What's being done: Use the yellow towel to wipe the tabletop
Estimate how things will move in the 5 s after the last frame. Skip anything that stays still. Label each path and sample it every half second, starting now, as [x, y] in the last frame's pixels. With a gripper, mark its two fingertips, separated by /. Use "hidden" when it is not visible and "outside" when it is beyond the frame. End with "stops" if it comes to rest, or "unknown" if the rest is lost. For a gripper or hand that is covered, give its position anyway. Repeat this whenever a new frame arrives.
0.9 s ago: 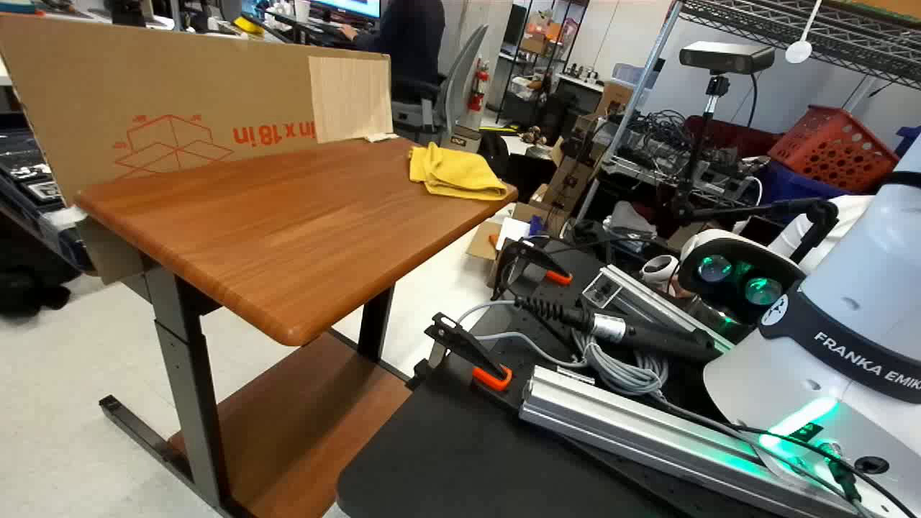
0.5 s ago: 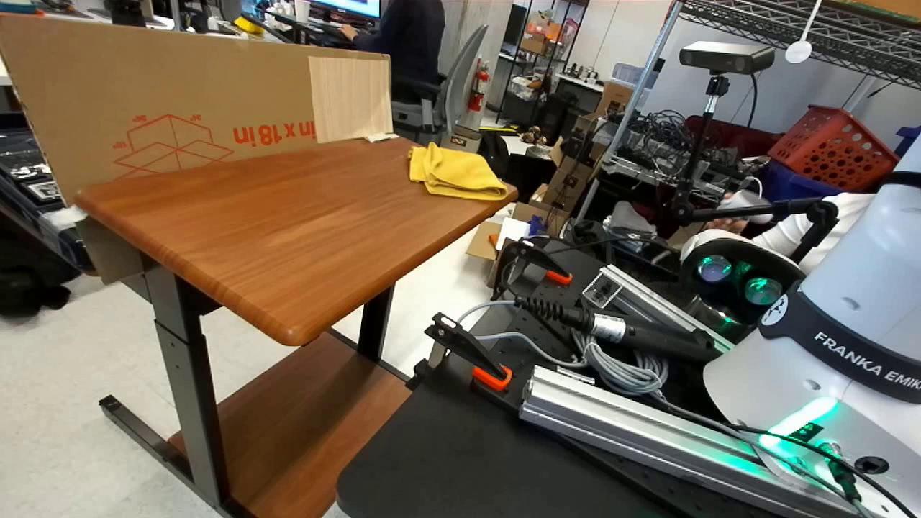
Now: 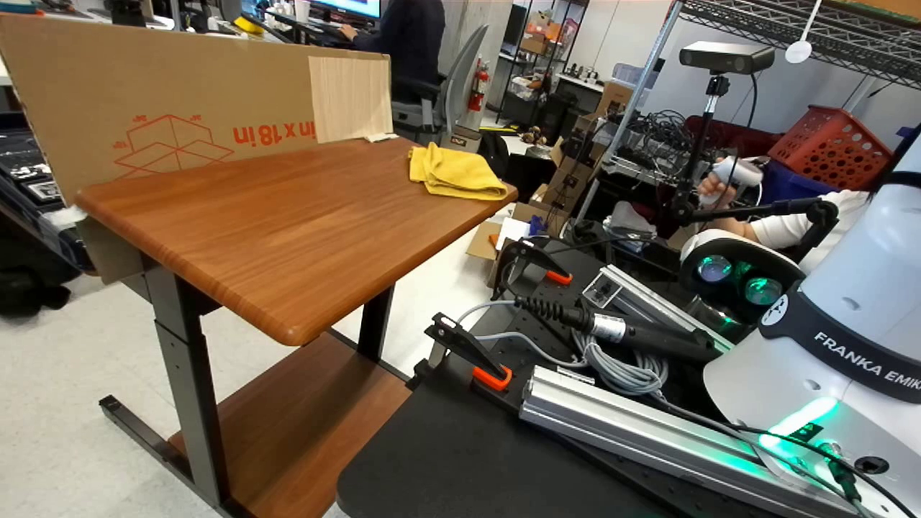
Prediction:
yellow towel: [456, 173] [456, 173] [456, 173] [456, 173] [456, 173] [468, 183] [469, 188] [431, 194] [406, 202] [398, 211] [393, 213]
gripper: outside [541, 22]/[508, 4] [505, 100]/[467, 89] [481, 140]/[443, 135] [477, 140]/[439, 135] [483, 171]/[445, 172] [485, 181]/[447, 184] [441, 190]/[399, 184] [405, 200]/[361, 192] [392, 204]/[349, 198] [393, 200]/[349, 194]

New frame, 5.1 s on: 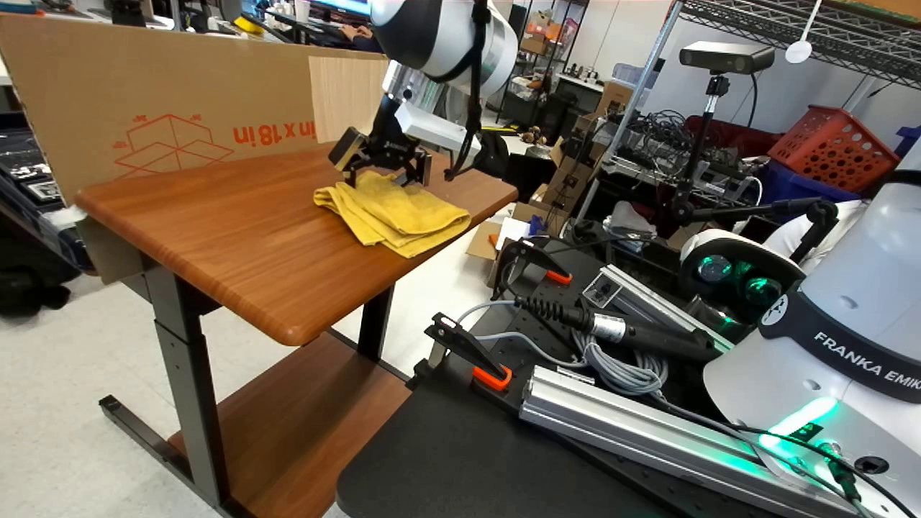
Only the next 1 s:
yellow towel: [393, 213] [323, 233] [264, 206]
gripper: [391, 201]/[347, 195] [336, 217]/[283, 208] [263, 188]/[202, 164]

